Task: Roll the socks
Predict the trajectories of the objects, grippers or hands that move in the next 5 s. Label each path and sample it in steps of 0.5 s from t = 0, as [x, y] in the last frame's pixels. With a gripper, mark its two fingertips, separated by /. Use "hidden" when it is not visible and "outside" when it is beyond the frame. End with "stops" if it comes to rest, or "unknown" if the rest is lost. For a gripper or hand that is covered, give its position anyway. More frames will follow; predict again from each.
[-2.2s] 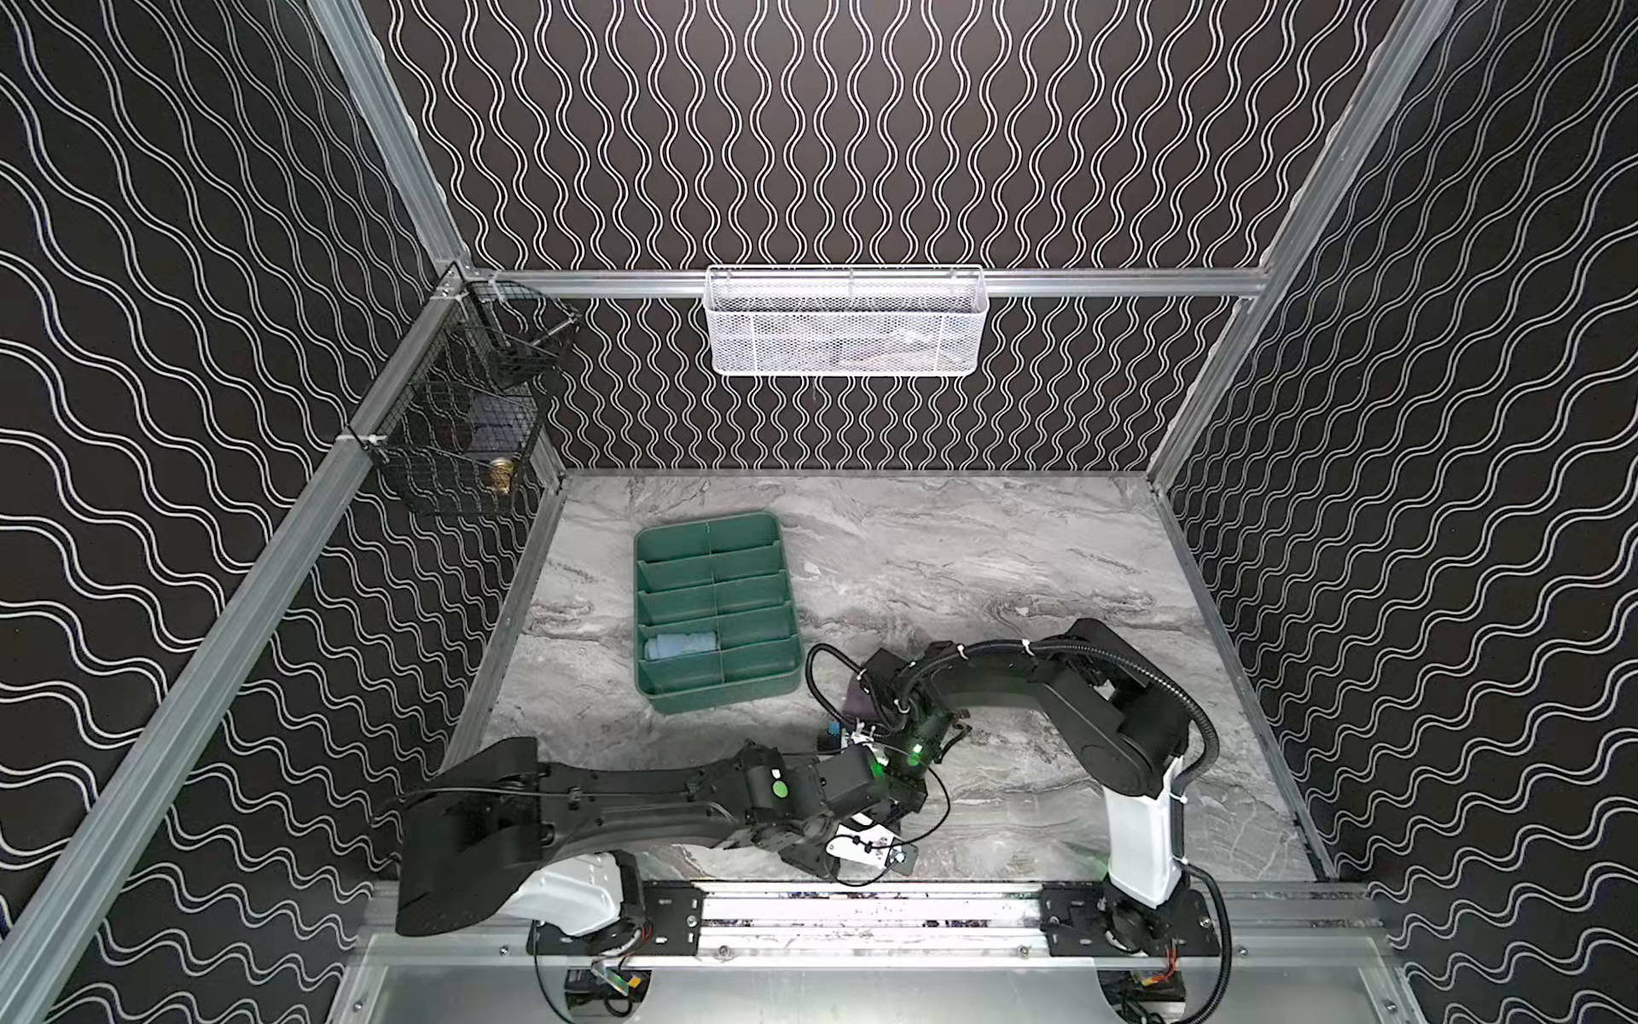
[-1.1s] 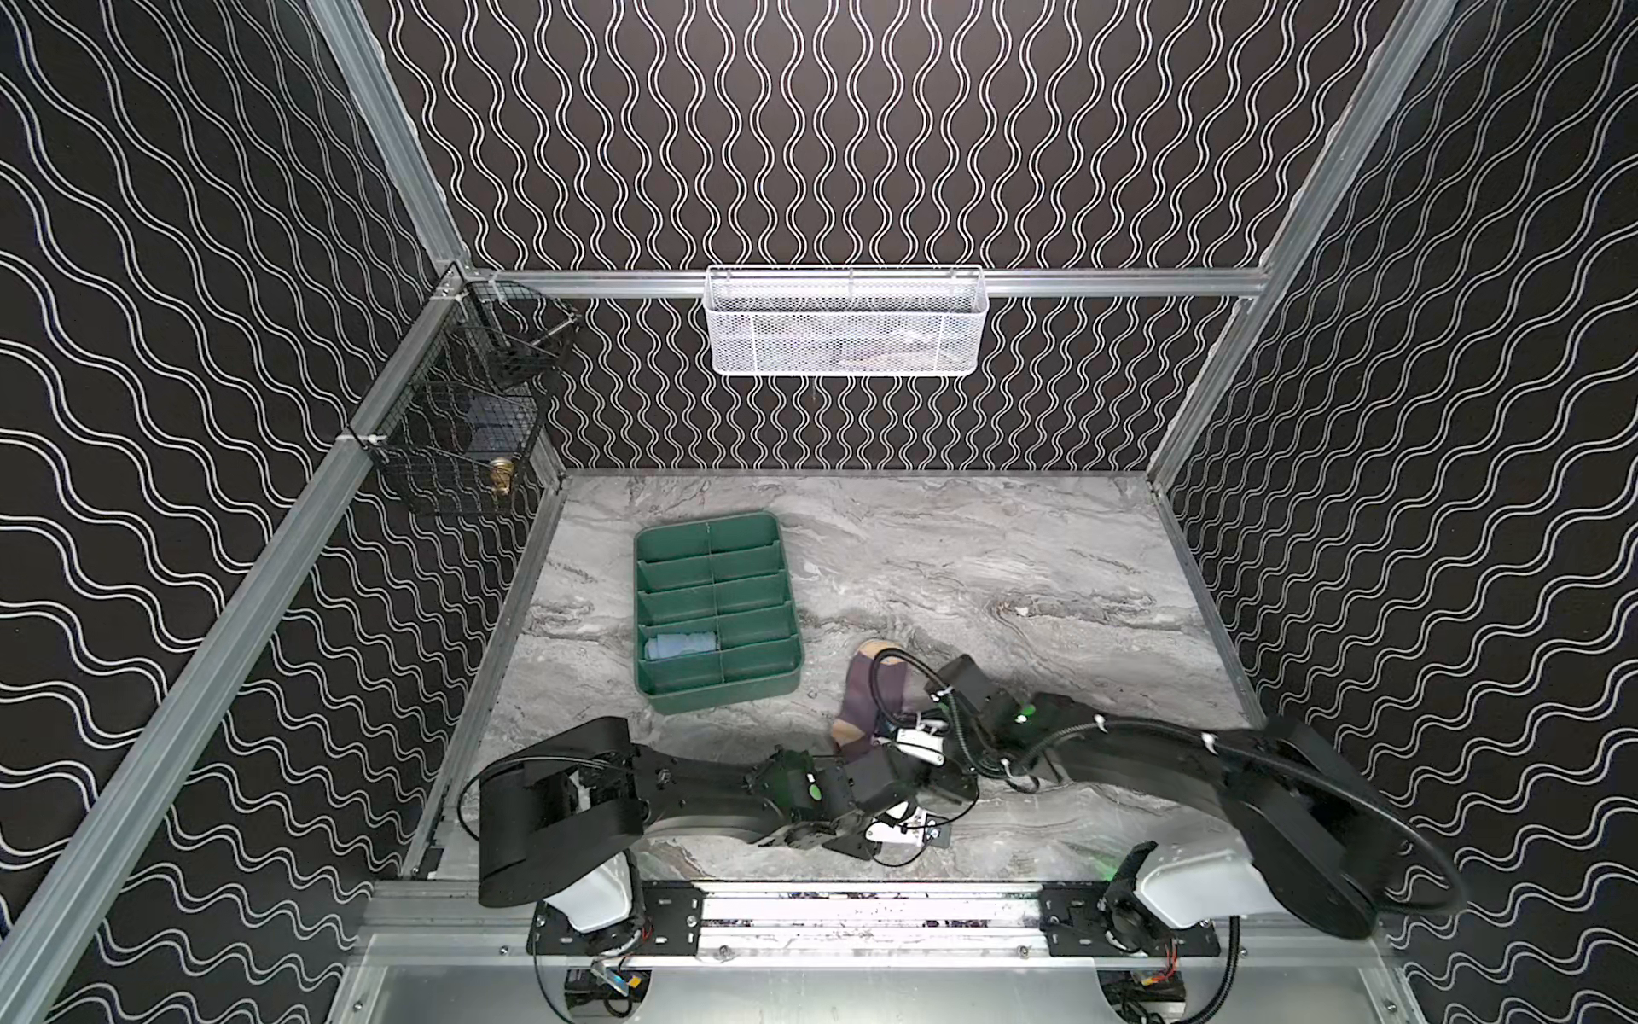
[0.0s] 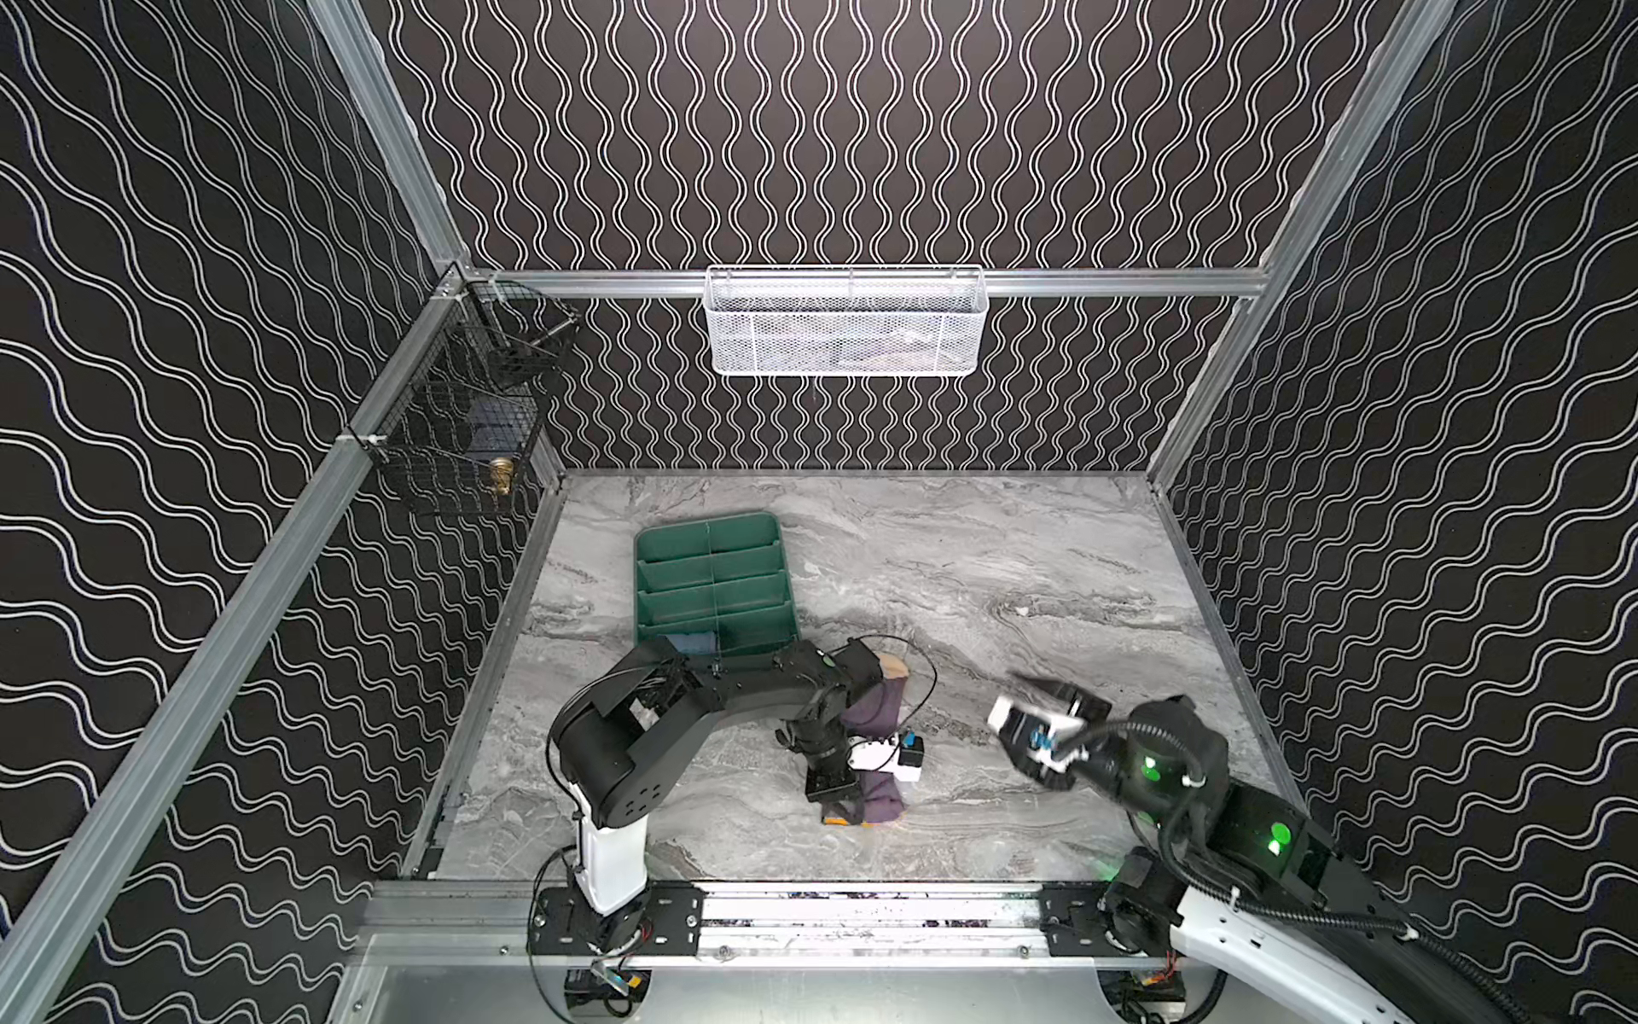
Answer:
robot's left gripper: [859, 816]/[859, 819] [860, 816]/[860, 819] [860, 816]/[860, 819] [855, 794]/[857, 812] [802, 656]/[816, 688] [772, 643]/[786, 704] [846, 780]/[832, 836] [858, 788]/[854, 822] [855, 795]/[855, 798] stops
robot's right gripper: [987, 715]/[1007, 671] [917, 838]/[905, 801] [877, 826]/[868, 792] [869, 810]/[868, 806] [887, 813]/[886, 809] [870, 802]/[870, 799] [868, 804]/[868, 802] [868, 805]/[868, 802] [873, 805]/[875, 778] [922, 704]/[959, 648] [975, 649]/[1038, 613]

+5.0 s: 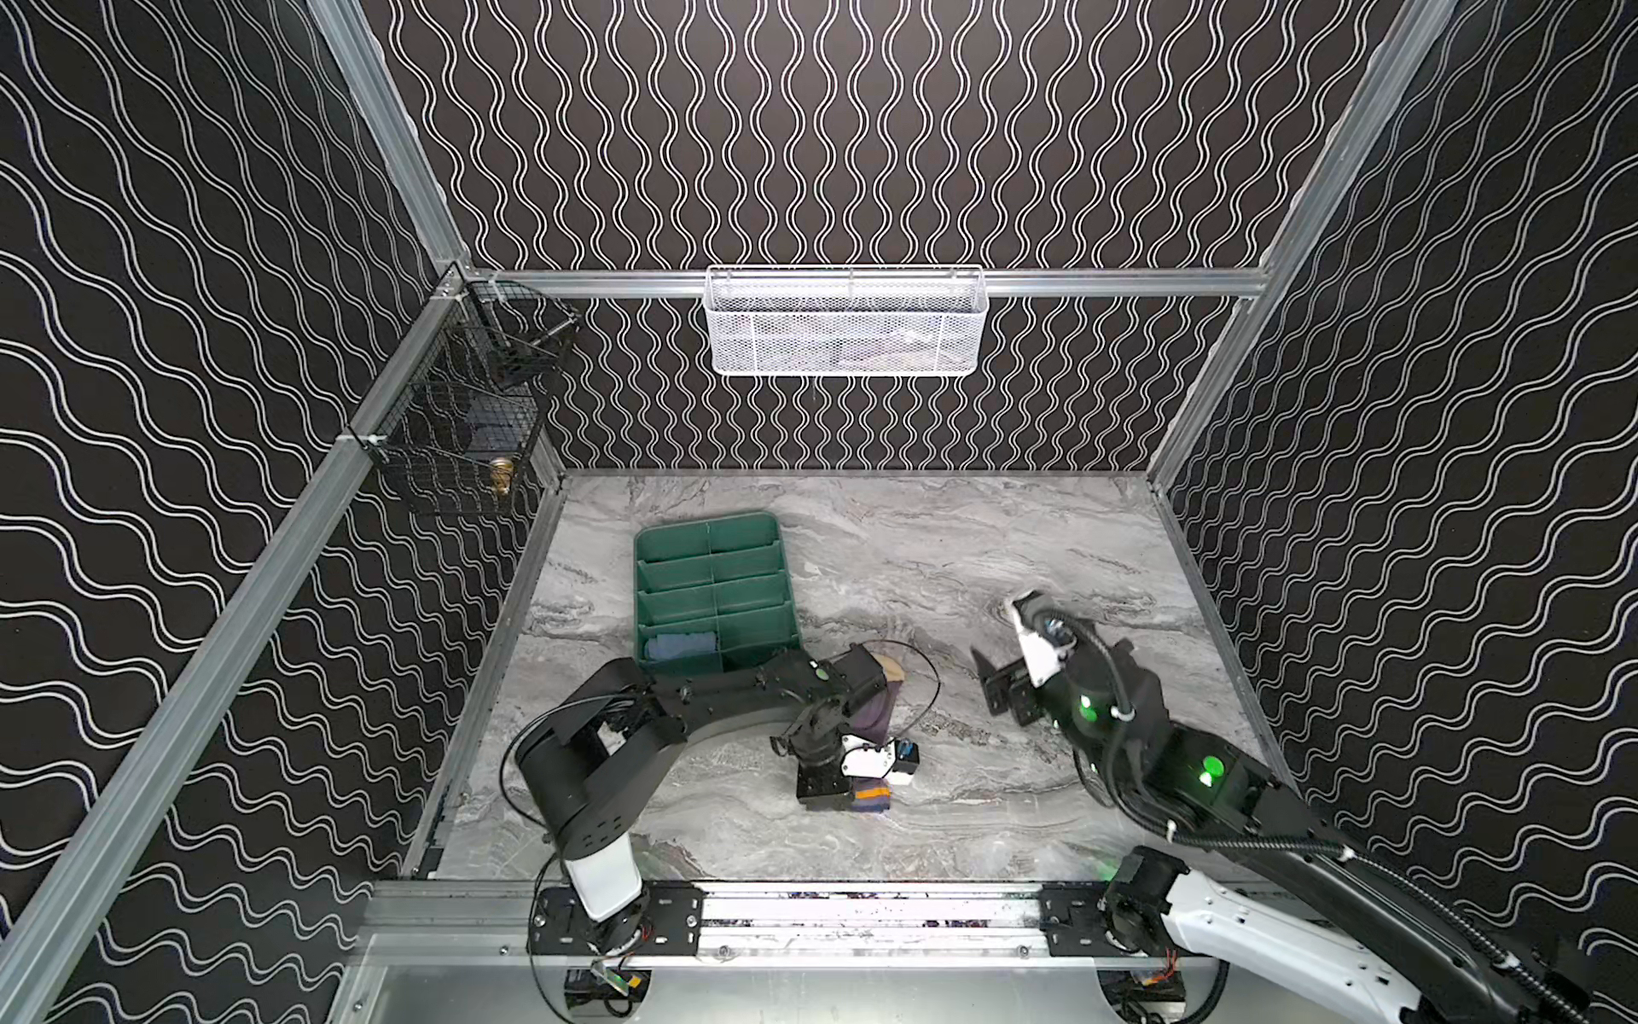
robot's left gripper: [844, 800]/[844, 804] [848, 804]/[848, 808] [847, 806]/[848, 809] [843, 785]/[845, 806] [791, 653]/[805, 688] [758, 642]/[777, 703] [833, 777]/[816, 833] [856, 795]/[853, 823] [862, 804]/[862, 808] [875, 815]/[874, 820] [873, 815]/[873, 819]
robot's right gripper: [975, 648]/[1038, 613] [903, 816]/[901, 774] [863, 808]/[862, 786] [858, 797]/[858, 793] [879, 807]/[879, 803] [881, 808]/[881, 804] [874, 808]/[875, 805] [872, 811]/[872, 809] [879, 804]/[882, 787] [932, 654]/[956, 627] [929, 714]/[946, 677]

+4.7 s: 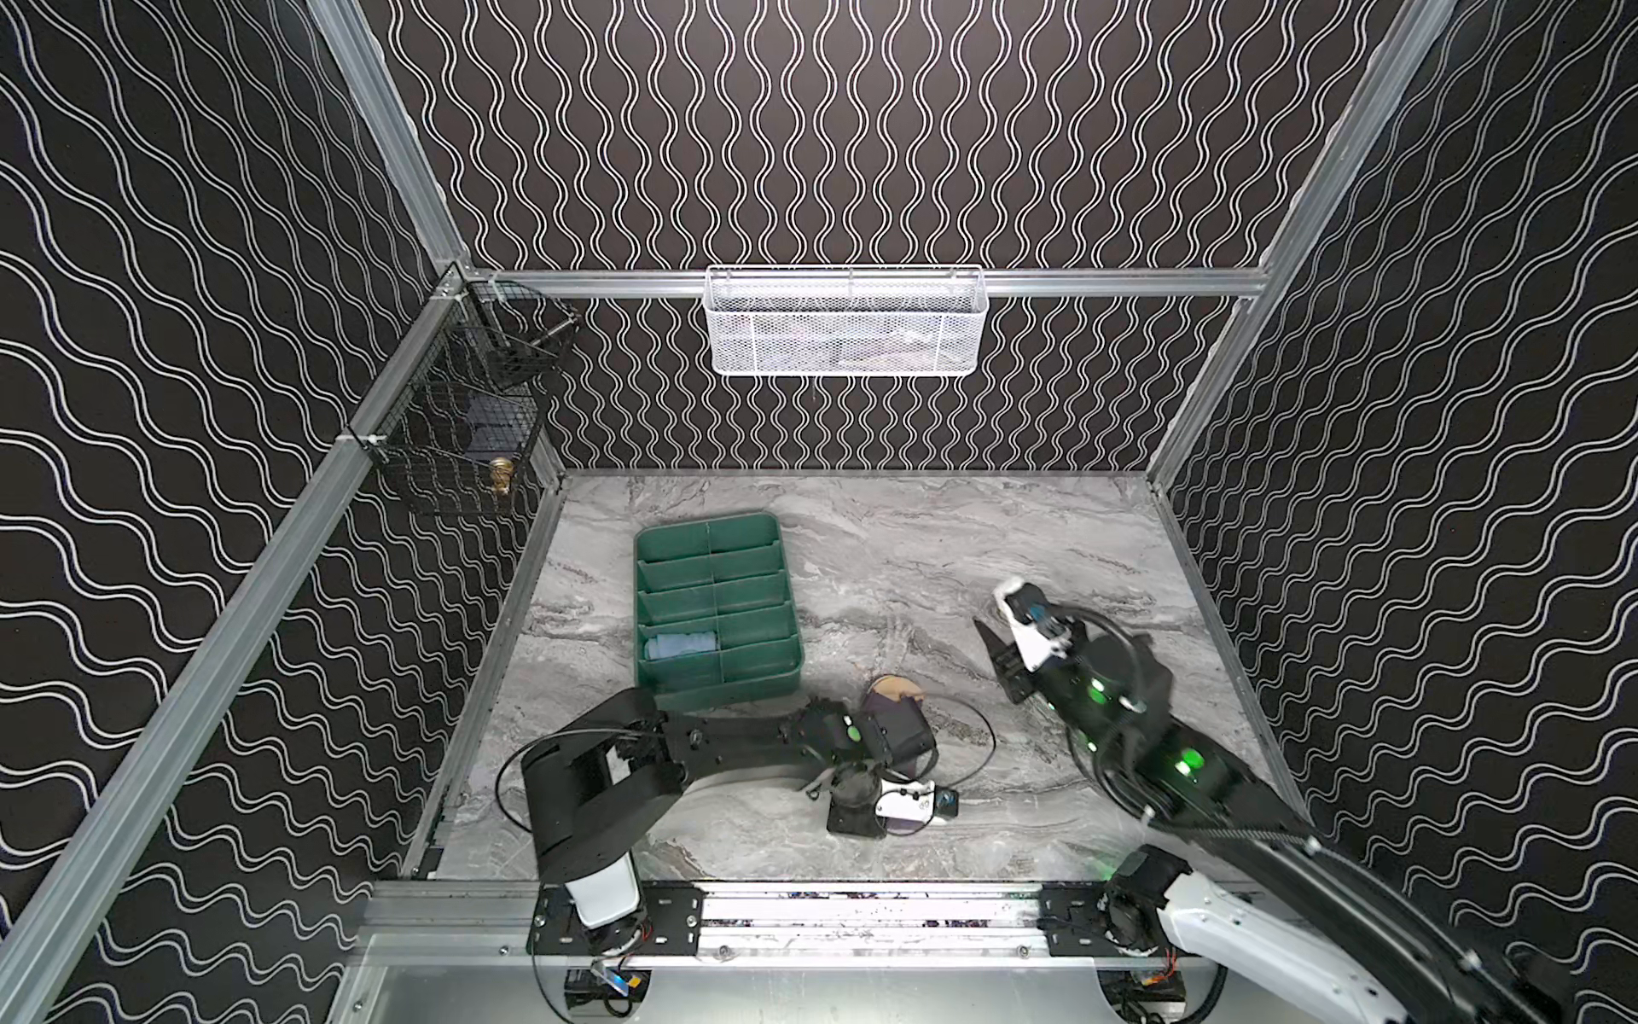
robot's left gripper: [873, 815]/[873, 820] [873, 814]/[873, 818] [868, 818]/[869, 822] [865, 816]/[866, 820] [864, 812]/[865, 815] [864, 812]/[865, 816] [860, 790]/[863, 801] [811, 688]/[817, 706] [679, 600]/[741, 673] [808, 657]/[821, 740] [859, 769]/[845, 830]
robot's right gripper: [974, 619]/[1007, 596] [905, 803]/[904, 763] [880, 807]/[881, 765] [896, 818]/[898, 772] [903, 845]/[899, 800] [876, 823]/[874, 789] [875, 807]/[875, 802] [893, 815]/[893, 808] [892, 790]/[893, 785] [888, 801]/[888, 797] [886, 803]/[888, 799]

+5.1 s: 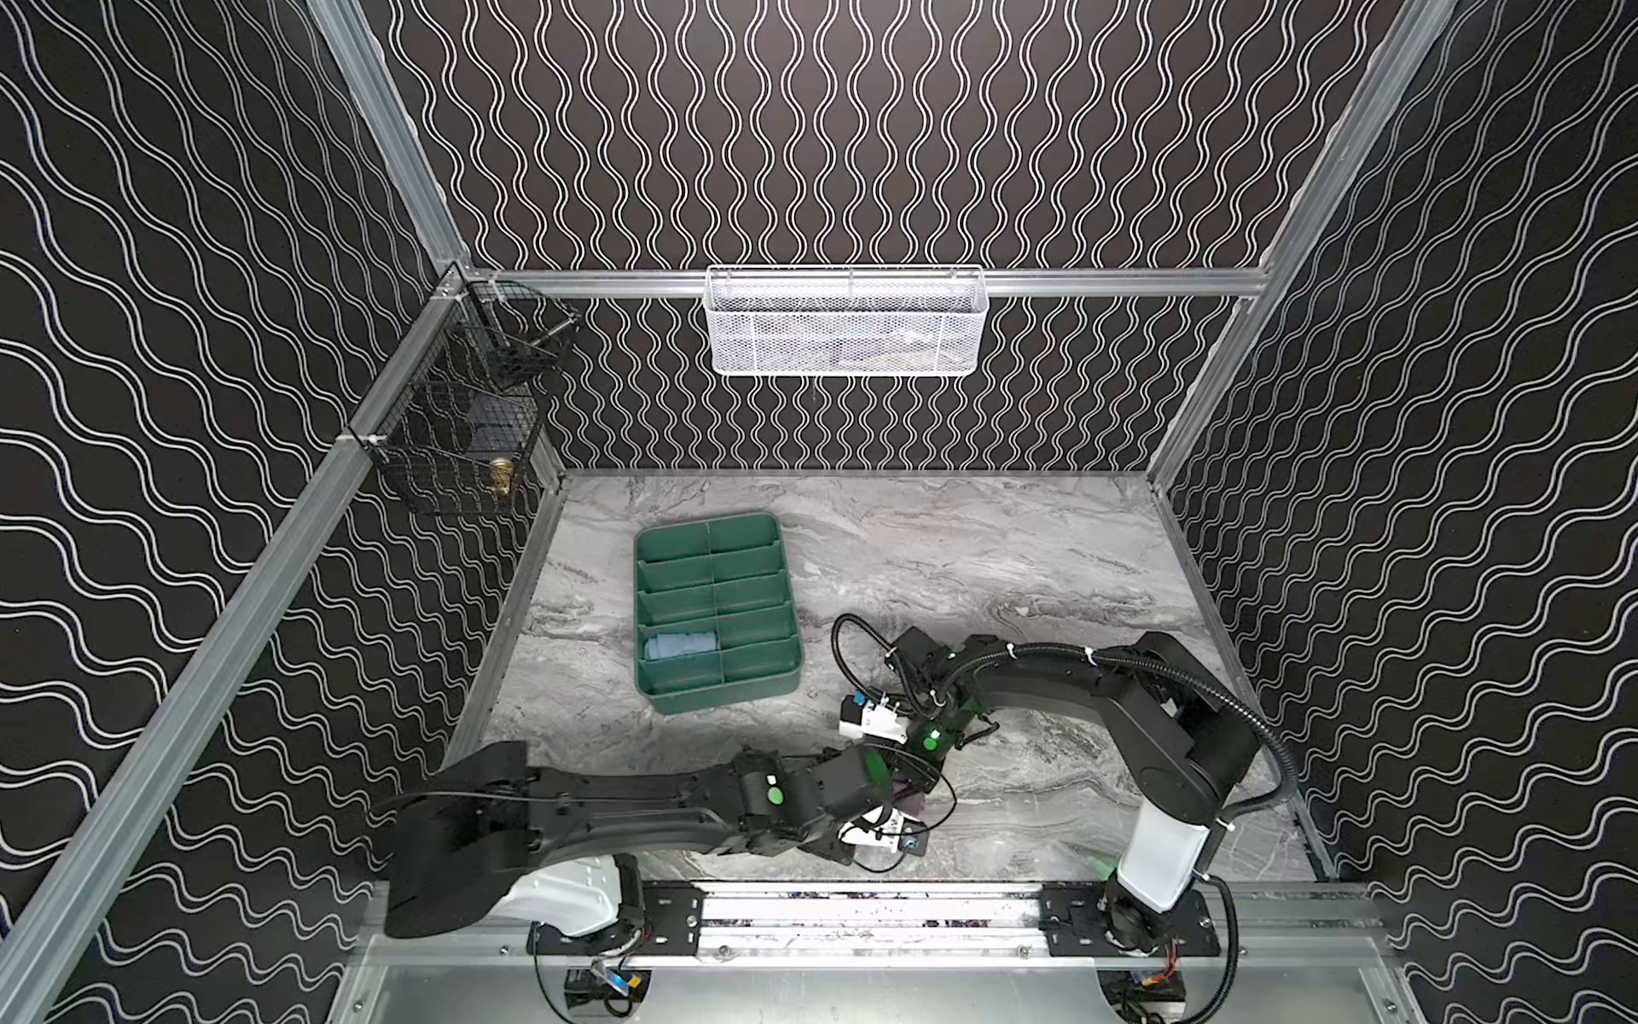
robot's left gripper: [867, 772]/[854, 827] [876, 791]/[875, 804] [890, 786]/[890, 790] [883, 799]/[883, 803] [885, 781]/[887, 785] [880, 779]/[881, 783] [880, 781]/[881, 785] [880, 782]/[882, 785] [851, 730]/[863, 757] [787, 656]/[818, 694] [814, 653]/[838, 709]
robot's right gripper: [886, 803]/[887, 799] [886, 802]/[887, 798] [902, 777]/[907, 756] [940, 667]/[980, 625] [987, 687]/[1028, 631] [940, 826]/[937, 761] [908, 802]/[904, 745] [900, 786]/[899, 771] [897, 795]/[896, 789] [902, 802]/[902, 796] [902, 788]/[903, 783]

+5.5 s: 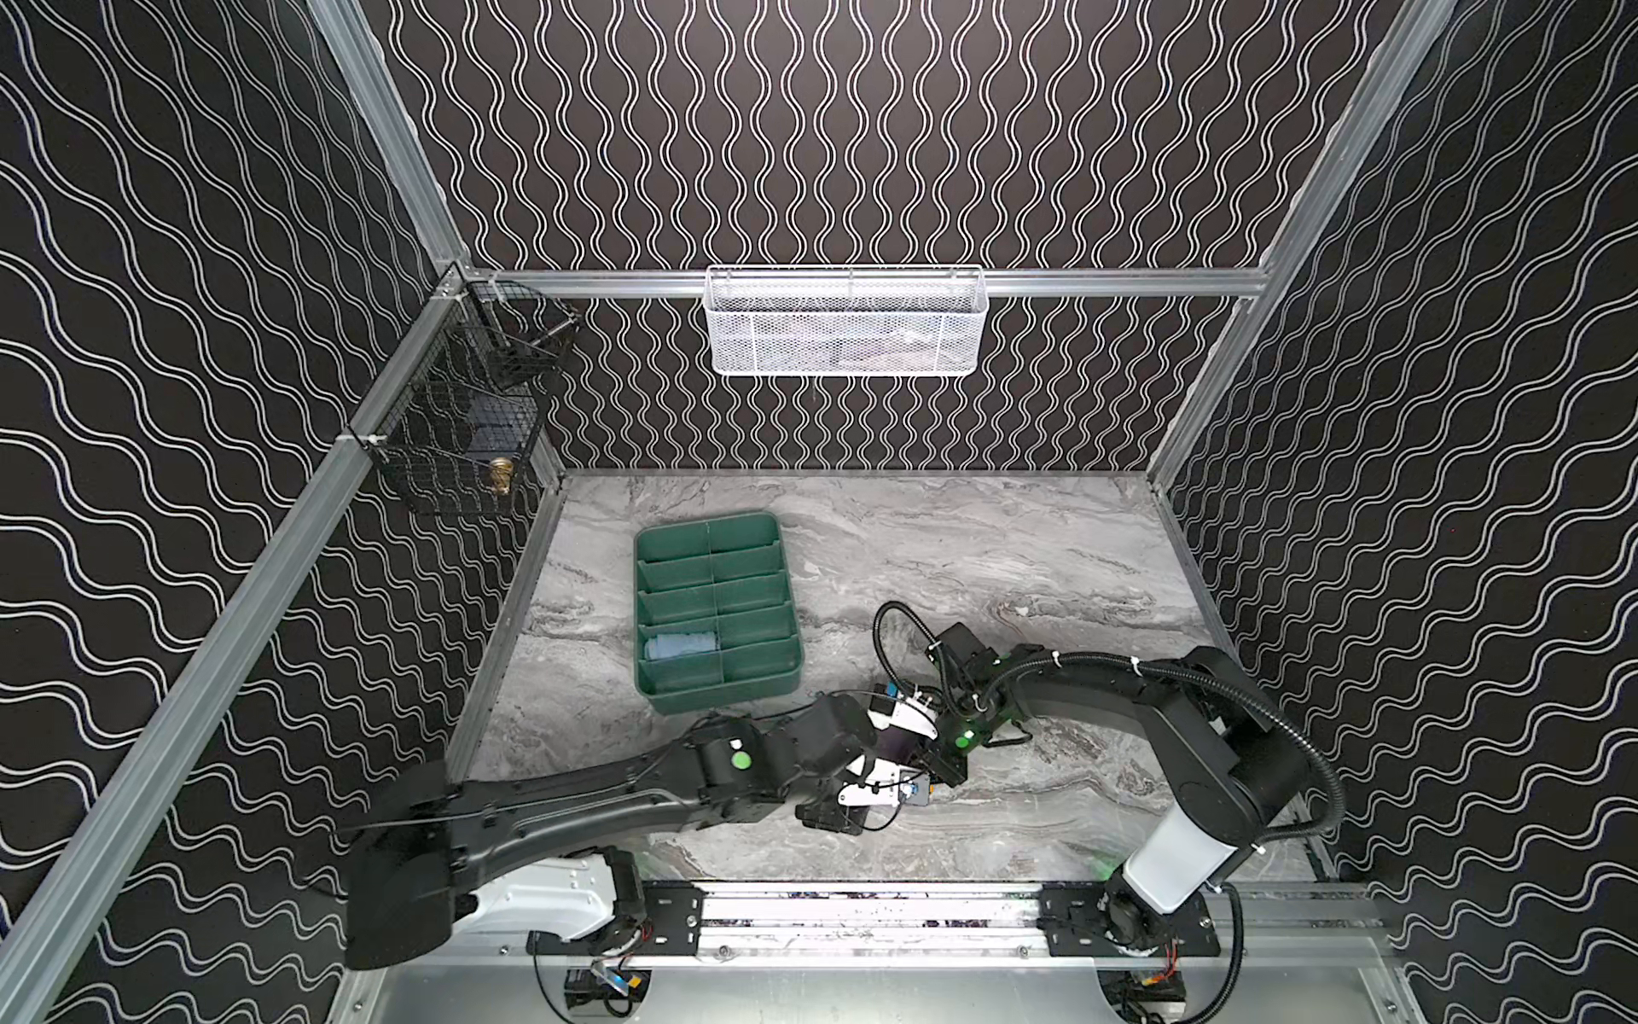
robot's left gripper: [873, 740]/[869, 801] [885, 764]/[879, 800] [883, 771]/[883, 776] [863, 767]/[863, 772] [884, 750]/[885, 755] [870, 737]/[872, 741] [867, 730]/[869, 735] [879, 743]/[880, 747] [888, 763]/[890, 767] [904, 792]/[905, 796] [909, 791]/[911, 795]
robot's right gripper: [900, 786]/[901, 782] [900, 786]/[900, 782] [900, 778]/[902, 762] [942, 668]/[970, 633] [967, 633]/[1005, 602] [954, 708]/[975, 661] [951, 670]/[980, 663] [909, 696]/[920, 696] [897, 697]/[897, 697] [893, 691]/[893, 691] [939, 648]/[960, 647]

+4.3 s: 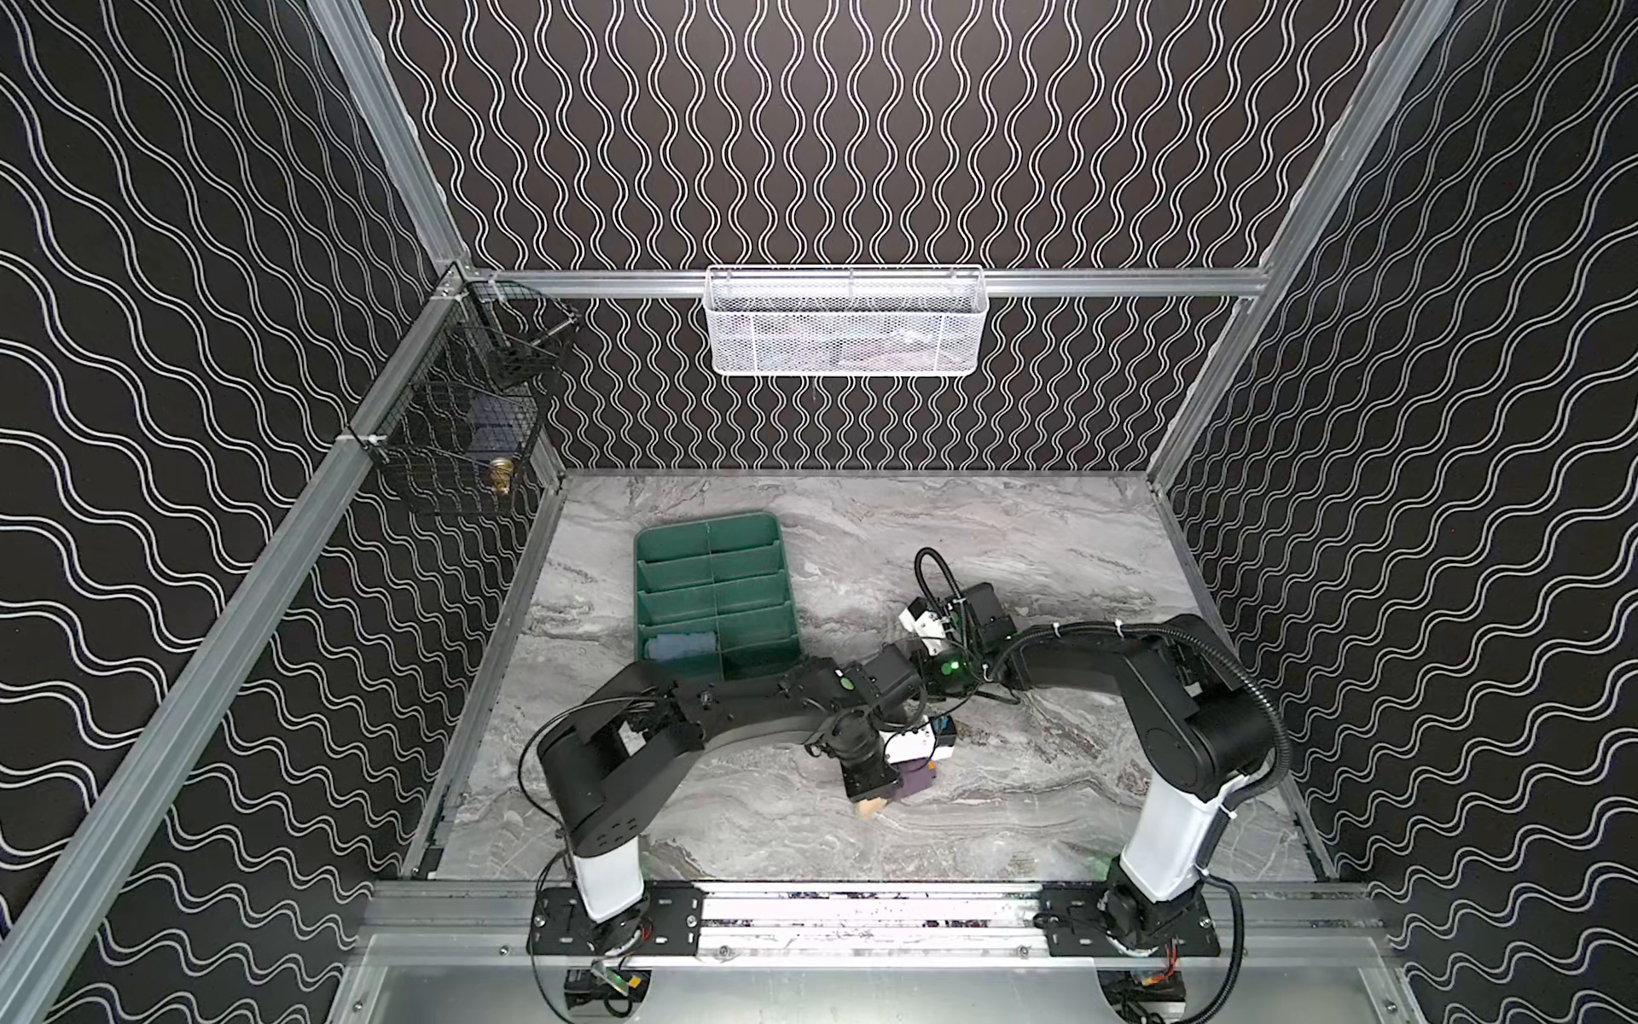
robot's left gripper: [890, 790]/[891, 794] [910, 792]/[912, 796] [909, 789]/[910, 792] [907, 786]/[909, 788] [901, 783]/[903, 784] [900, 787]/[903, 789] [899, 786]/[900, 787] [855, 727]/[866, 746] [731, 596]/[767, 627] [783, 605]/[807, 664] [863, 770]/[849, 820]
robot's right gripper: [891, 692]/[891, 692] [919, 679]/[929, 679] [976, 631]/[999, 618] [918, 807]/[916, 766] [919, 806]/[910, 769] [926, 789]/[920, 754] [918, 783]/[917, 779] [910, 792]/[909, 784] [900, 799]/[899, 792] stops

